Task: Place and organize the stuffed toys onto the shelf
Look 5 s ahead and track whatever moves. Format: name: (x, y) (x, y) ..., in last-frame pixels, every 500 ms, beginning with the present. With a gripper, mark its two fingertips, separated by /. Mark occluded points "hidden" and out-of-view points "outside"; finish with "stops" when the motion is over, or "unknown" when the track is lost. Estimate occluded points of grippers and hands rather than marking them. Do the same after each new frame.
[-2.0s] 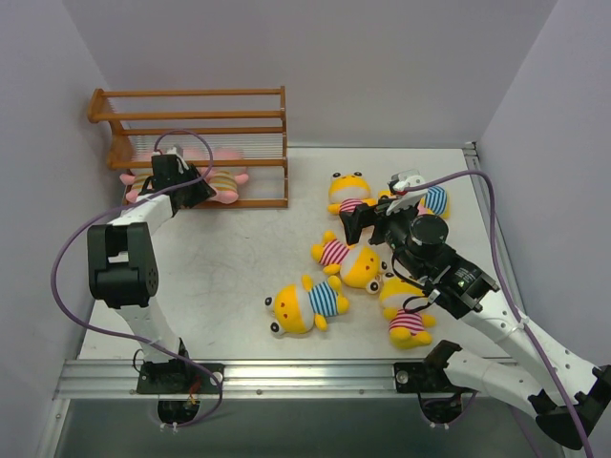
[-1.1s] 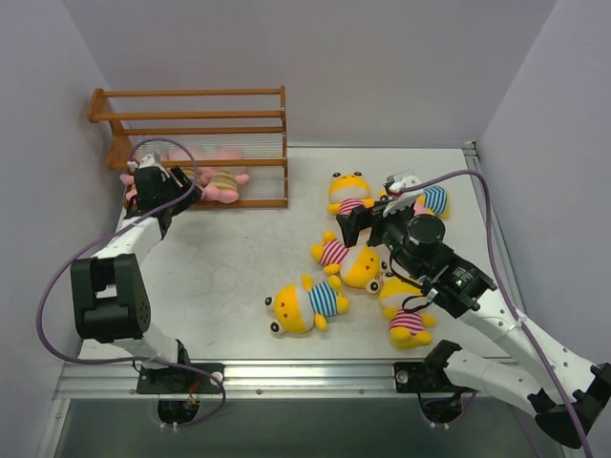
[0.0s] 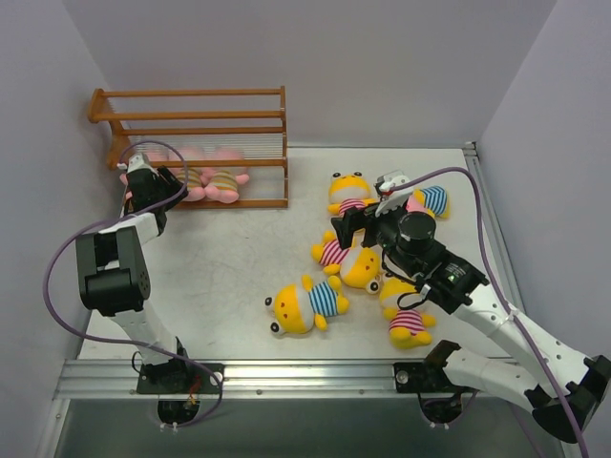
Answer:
robot's left gripper: (170, 196)/(185, 186) (179, 190)/(180, 189) (178, 189)/(178, 188) (176, 188)/(176, 188) (177, 195)/(177, 194) (172, 199)/(177, 191) (169, 201)/(178, 187) (160, 198)/(177, 181) (202, 191)/(226, 184) (200, 196)/(224, 188) (196, 200)/(224, 191)

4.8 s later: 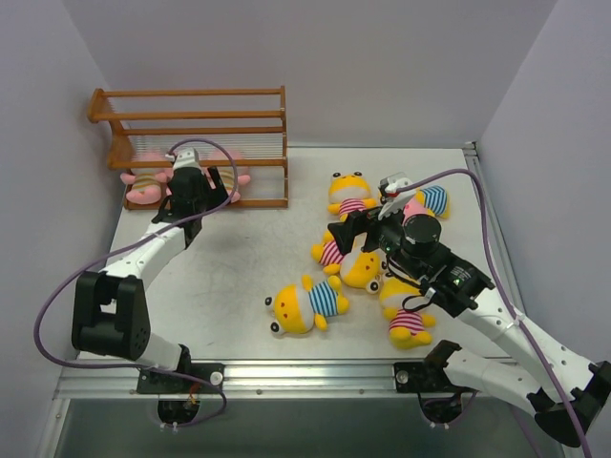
robot's left gripper: (199, 200)/(225, 191) (196, 209)/(226, 200) (195, 210)/(225, 201) (197, 209)/(225, 198) (198, 210)/(223, 198) (203, 206)/(224, 193) (204, 196)/(221, 185) (203, 196)/(218, 185) (207, 197)/(216, 190) (217, 188)/(217, 188) (216, 191)/(216, 191)

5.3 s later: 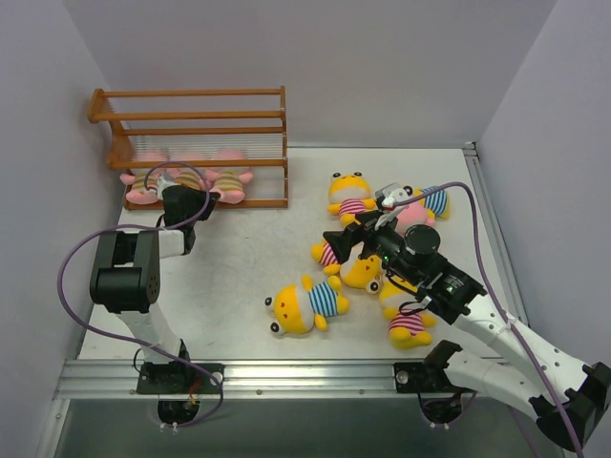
pink striped plush toy: (410, 228) (410, 228) (410, 228) (410, 228) (410, 228) (410, 228) (410, 228) (409, 227) (403, 219) (397, 210) (372, 209)
robot's left gripper: (218, 194)/(218, 194) (213, 197)/(213, 197) (210, 202)/(215, 194) (206, 202)/(215, 187) (186, 202)/(205, 182) (160, 207)/(191, 196) (180, 229)/(215, 230) (184, 231)/(219, 235) (186, 232)/(221, 236) (200, 232)/(233, 239) (245, 234)/(272, 238)
robot's right gripper: (325, 231)/(354, 215) (326, 231)/(355, 215) (325, 232)/(354, 215) (325, 232)/(354, 215) (345, 226)/(378, 217) (394, 223)/(428, 233) (411, 208)/(439, 221) (394, 203)/(423, 208) (403, 208)/(404, 208) (406, 194)/(406, 194) (361, 188)/(361, 188)

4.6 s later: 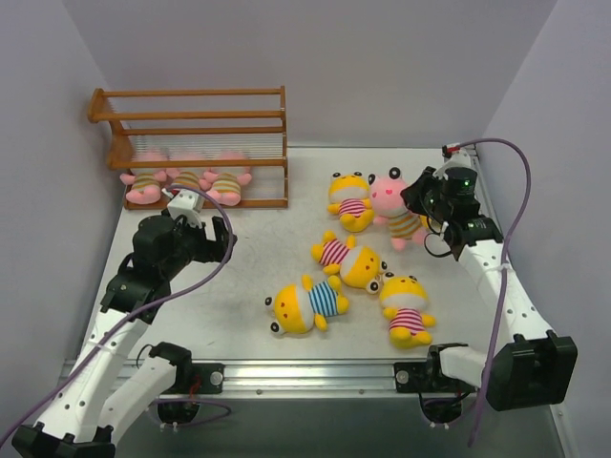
pink striped plush toy: (396, 208) (366, 209) (336, 211) (309, 212) (301, 214) (291, 219) (289, 227) (293, 230) (297, 222) (301, 212) (302, 210)
robot's left gripper: (204, 231)/(236, 237) (254, 231)/(281, 236) (272, 212)/(296, 217) (276, 210)/(294, 213) (283, 210)/(283, 210) (274, 213)/(274, 213) (272, 219)/(272, 219) (278, 222)/(278, 222) (259, 219)/(279, 225) (247, 230)/(273, 237) (261, 244)/(288, 253)
robot's right gripper: (402, 192)/(402, 192) (352, 188)/(352, 188) (318, 199)/(318, 199) (309, 200)/(309, 200) (307, 203)/(307, 203) (301, 209)/(314, 209) (297, 220)/(319, 213) (296, 224)/(307, 218) (301, 217)/(301, 217) (312, 202)/(312, 202) (314, 200)/(315, 200)

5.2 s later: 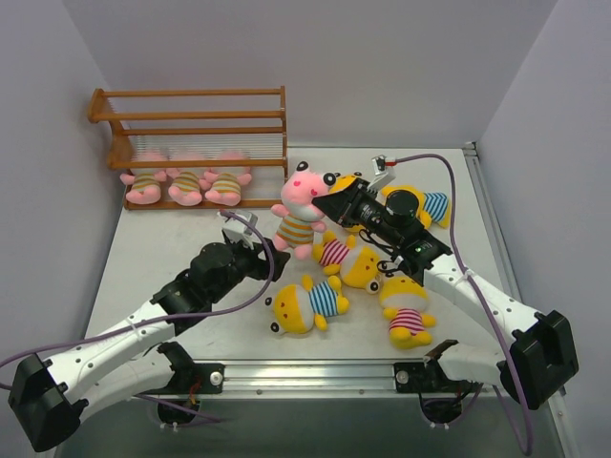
pink striped plush toy: (301, 209) (300, 208) (298, 210) (297, 217) (269, 213) (268, 205) (271, 200) (270, 194) (267, 186) (270, 188) (266, 191)
robot's left gripper: (264, 246)/(289, 254) (267, 244)/(289, 250) (274, 244)/(284, 247) (278, 251)/(278, 251) (256, 246)/(256, 246) (260, 234)/(260, 234) (264, 225)/(264, 225) (263, 215)/(264, 215) (259, 207)/(260, 207) (264, 207)/(265, 207) (257, 211)/(257, 211)
robot's right gripper: (314, 200)/(315, 200) (313, 199)/(313, 199) (310, 201)/(310, 202) (309, 209)/(320, 210) (330, 209)/(356, 205) (340, 209)/(370, 203) (345, 206)/(375, 200) stops

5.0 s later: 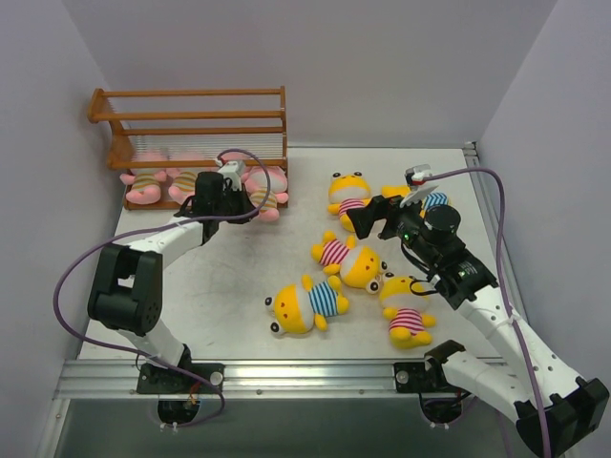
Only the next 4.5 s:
robot's left gripper: (257, 212)/(257, 212) (257, 211)/(257, 211) (257, 211)/(258, 211) (249, 210)/(250, 210) (245, 204)/(245, 204) (256, 203)/(257, 203) (253, 207)/(254, 207) (257, 203)/(257, 203) stops

